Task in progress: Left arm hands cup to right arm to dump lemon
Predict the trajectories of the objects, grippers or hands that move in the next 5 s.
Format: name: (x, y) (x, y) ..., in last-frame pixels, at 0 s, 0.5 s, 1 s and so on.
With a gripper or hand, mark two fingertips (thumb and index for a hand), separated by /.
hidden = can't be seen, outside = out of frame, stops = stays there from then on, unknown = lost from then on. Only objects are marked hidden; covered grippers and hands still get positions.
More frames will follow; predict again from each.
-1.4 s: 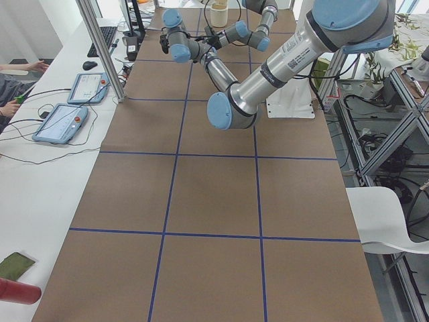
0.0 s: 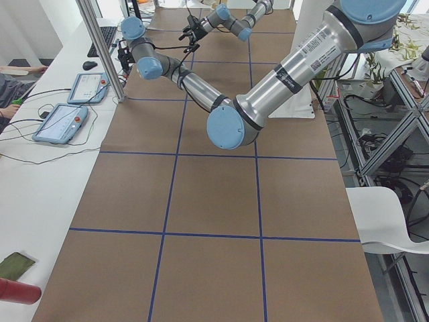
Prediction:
white mug: hidden hidden (139, 129) (156, 147) (177, 170) (188, 179) (192, 180) (197, 181) stops
hand on the left: (16, 105)/(19, 107) (16, 106)/(19, 108) (15, 106)/(19, 108) (15, 106)/(19, 108) (15, 106)/(19, 108) (16, 105)/(19, 108) (16, 105)/(19, 107) (16, 104)/(20, 106) (13, 96)/(17, 99) (8, 82)/(12, 87) (3, 70)/(7, 76)
hand on the right: (42, 71)/(48, 68) (42, 71)/(48, 68) (42, 71)/(48, 68) (42, 71)/(48, 68) (42, 71)/(48, 68) (42, 71)/(48, 68) (43, 70)/(49, 67) (43, 70)/(49, 67) (34, 62)/(39, 58) (18, 49)/(20, 44) (3, 36)/(3, 31)
robot's left gripper: (154, 73)/(154, 72) (141, 92)/(141, 91) (137, 122)/(137, 121) (158, 163)/(158, 162) (179, 180)/(179, 179) (191, 184)/(191, 183) (197, 179)/(197, 178) (200, 183)/(200, 180) (201, 185)/(200, 175) (197, 183)/(198, 165) (183, 197)/(187, 177)
robot's right gripper: (184, 52)/(180, 40) (182, 41)/(178, 31) (186, 37)/(183, 28) (192, 35)/(190, 27) (195, 35)/(194, 28) (196, 35)/(194, 28) (196, 34)/(194, 28) (196, 33)/(195, 27) (195, 31)/(194, 26) (196, 26)/(195, 20) (204, 14)/(202, 9)

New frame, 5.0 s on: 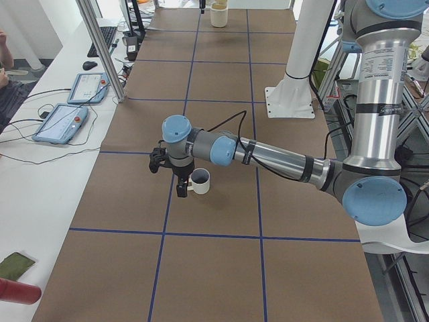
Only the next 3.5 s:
robot's left gripper: (184, 195)/(188, 175) (179, 220)/(183, 196) (181, 233)/(185, 209) (180, 234)/(185, 210) (180, 232)/(185, 208) (180, 232)/(185, 209) (180, 232)/(185, 208) (182, 228)/(186, 204)
robot's right gripper: (203, 14)/(201, 9) (211, 10)/(209, 5) (214, 10)/(213, 5) (213, 7)/(213, 3) stops

